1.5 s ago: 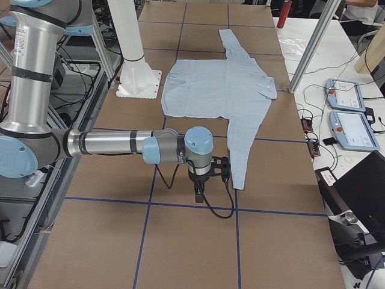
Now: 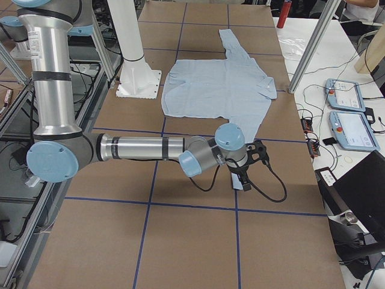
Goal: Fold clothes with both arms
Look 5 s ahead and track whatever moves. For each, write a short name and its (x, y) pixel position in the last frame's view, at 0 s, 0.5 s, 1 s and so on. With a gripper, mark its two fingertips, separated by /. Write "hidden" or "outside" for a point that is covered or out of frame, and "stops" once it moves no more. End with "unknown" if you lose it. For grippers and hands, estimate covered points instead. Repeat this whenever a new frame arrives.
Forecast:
robot's right gripper: (238, 167)/(246, 187) (249, 166)/(255, 184) (245, 168)/(250, 185) (242, 173)/(246, 189) (240, 177)/(244, 192) (242, 182)/(242, 184) (247, 169)/(247, 170) (257, 138)/(257, 138) (257, 100)/(257, 100) (253, 70)/(252, 70) (246, 64)/(246, 64)

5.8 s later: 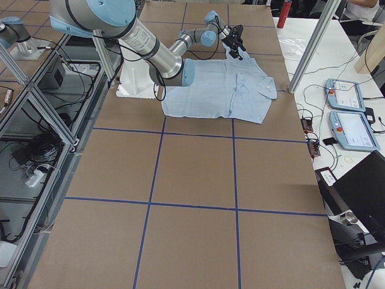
robot's left gripper: outside outside outside outside (230, 12)/(229, 16) (225, 24)/(225, 27) (223, 28)/(222, 30) (220, 29)/(220, 32) stops
robot's right gripper: (245, 53)/(242, 60) (247, 64)/(244, 72) (258, 70)/(256, 78) (267, 78)/(269, 89) (267, 100)/(272, 114) (263, 106)/(268, 122) (261, 109)/(267, 124) stops

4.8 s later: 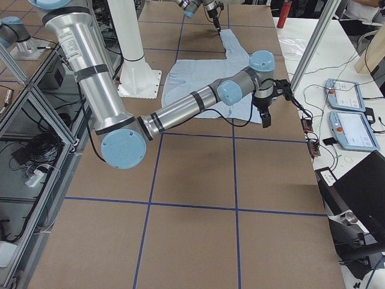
robot's left gripper: (220, 31)/(219, 33) (220, 31)/(220, 32) (220, 31)/(220, 31) (224, 29)/(224, 29) (232, 29)/(232, 29) (239, 40)/(239, 40) (237, 60)/(237, 60) (228, 81)/(228, 81) (221, 86)/(220, 88) (215, 69)/(211, 75) (205, 56)/(201, 61)
robot's right gripper: (260, 111)/(265, 127) (260, 111)/(265, 127) (259, 111)/(264, 127) (257, 111)/(263, 127) (256, 111)/(261, 127) (254, 112)/(259, 128) (254, 113)/(258, 129) (254, 114)/(258, 130) (253, 112)/(256, 128) (239, 98)/(239, 113) (213, 91)/(210, 104)

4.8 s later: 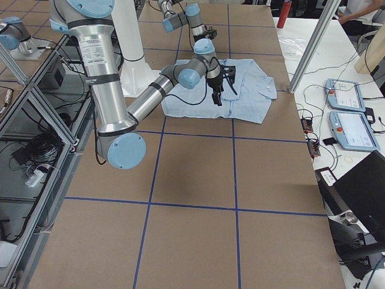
robot's left gripper: (209, 60)/(205, 66) (193, 54)/(191, 60) (181, 57)/(180, 63) (179, 57)/(178, 63) (179, 59)/(179, 63) stops
robot's right gripper: (223, 92)/(222, 106) (197, 92)/(194, 104) (189, 93)/(186, 105) (189, 93)/(185, 105) (188, 93)/(184, 105) (188, 93)/(184, 104) (186, 93)/(183, 104) (182, 96)/(178, 109) (177, 104)/(174, 113) (174, 109)/(171, 116) (170, 110)/(168, 116)

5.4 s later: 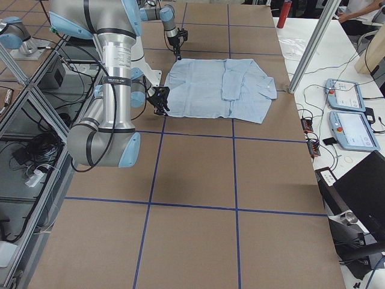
light blue long-sleeved shirt: (221, 89) (221, 89) (221, 89) (216, 87) (210, 86) (204, 85) (210, 86) (217, 87) (219, 90) stops
robot's left gripper: (180, 61)/(180, 61) (181, 60)/(181, 60) (181, 60)/(181, 60) (179, 57)/(179, 57) (165, 42)/(165, 42) (166, 35)/(166, 35) (197, 42)/(197, 42) (219, 34)/(219, 34) (234, 51)/(234, 51) (237, 57)/(237, 57) (237, 53)/(236, 57)
robot's right gripper: (169, 111)/(167, 116) (169, 113)/(167, 117) (168, 116)/(168, 117) (166, 106)/(166, 106) (153, 85)/(153, 85) (158, 82)/(158, 82) (185, 79)/(185, 79) (215, 77)/(215, 77) (236, 94)/(236, 94) (241, 109)/(241, 109) (241, 105)/(239, 111)

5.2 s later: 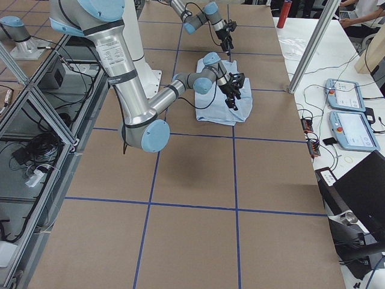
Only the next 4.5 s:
light blue long-sleeved shirt: (221, 93) (221, 93) (221, 93) (221, 93) (221, 91) (221, 89) (226, 81) (234, 72) (237, 73) (240, 73)
robot's left gripper: (232, 50)/(229, 56) (214, 51)/(211, 56) (204, 57)/(202, 62) (202, 61)/(201, 65) (201, 64)/(201, 64) (207, 58)/(207, 59) (229, 48)/(229, 48) (256, 48)/(256, 48) (269, 50)/(269, 52) (265, 43)/(263, 50)
robot's right gripper: (239, 100)/(237, 110) (239, 98)/(236, 109) (239, 97)/(236, 109) (239, 97)/(236, 109) (239, 98)/(236, 109) (238, 98)/(236, 109) (238, 96)/(235, 108) (238, 95)/(235, 106) (236, 90)/(233, 102) (234, 80)/(231, 91)

